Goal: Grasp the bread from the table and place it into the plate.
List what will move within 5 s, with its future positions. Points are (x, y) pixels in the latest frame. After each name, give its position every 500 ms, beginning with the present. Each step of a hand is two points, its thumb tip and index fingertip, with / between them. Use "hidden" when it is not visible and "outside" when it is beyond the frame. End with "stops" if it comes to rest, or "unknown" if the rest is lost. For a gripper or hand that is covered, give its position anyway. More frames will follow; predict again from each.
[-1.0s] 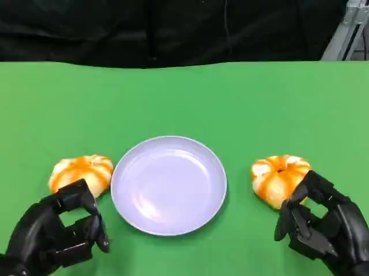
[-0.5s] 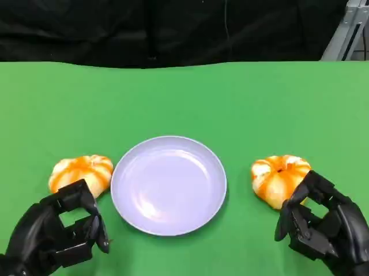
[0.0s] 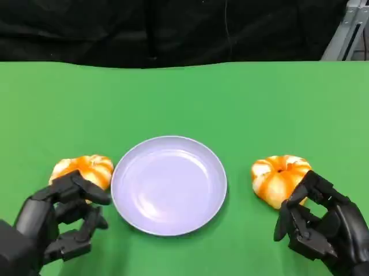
orange-striped round bread: (81, 180) (81, 180) (81, 180) (81, 180) (81, 176) (81, 158) (81, 140) (135, 153) (163, 180) (178, 198) (184, 205)
left robot hand: (98, 209)/(109, 201) (105, 216)/(102, 162) (100, 211)/(98, 162) (96, 206)/(93, 163) (92, 197)/(90, 160) (91, 179)/(88, 143) (91, 160)/(86, 126) (134, 176)/(141, 141) (160, 202)/(170, 170) (165, 220)/(182, 161) (161, 208)/(179, 164)

